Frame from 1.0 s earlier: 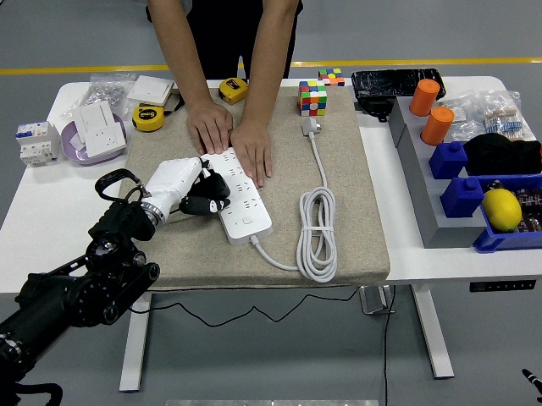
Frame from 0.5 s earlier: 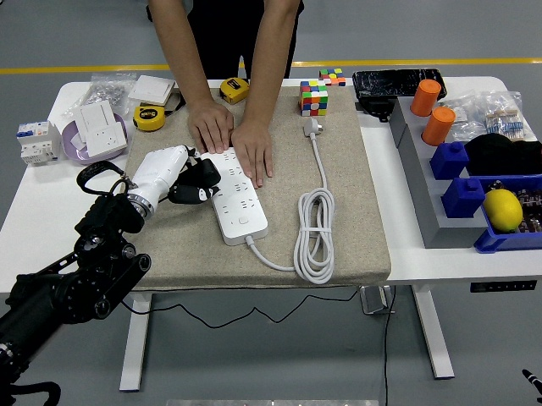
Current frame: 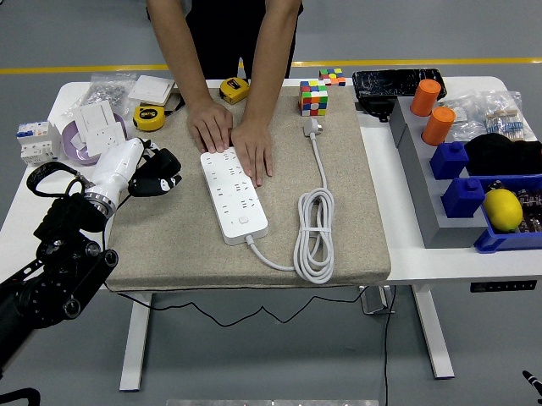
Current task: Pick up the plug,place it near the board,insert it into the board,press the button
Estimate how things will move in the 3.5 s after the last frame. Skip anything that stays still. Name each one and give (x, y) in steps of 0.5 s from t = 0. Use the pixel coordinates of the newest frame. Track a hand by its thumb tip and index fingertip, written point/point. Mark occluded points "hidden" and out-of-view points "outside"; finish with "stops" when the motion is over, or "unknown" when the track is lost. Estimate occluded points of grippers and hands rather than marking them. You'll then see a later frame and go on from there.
black power adapter plug: (161, 167) (170, 193) (171, 199) stops
left robot hand: (180, 178)/(161, 151) (194, 196)/(178, 173) (167, 131)/(149, 118) (38, 91)/(29, 78) outside outside outside outside
right robot hand: (524, 372)/(539, 401) (524, 371)/(539, 400) (522, 373)/(537, 401) (520, 376)/(536, 404) (517, 381)/(534, 404) (513, 387)/(532, 404) (506, 393)/(527, 404) outside
human hand on the left: (231, 129)/(226, 148) (223, 138)/(207, 157) (214, 139)/(203, 158) (214, 92)/(208, 103) outside outside outside outside
human hand on the right: (234, 141)/(250, 177) (218, 146)/(251, 176) (223, 138)/(245, 163) (257, 49)/(265, 62) outside outside outside outside

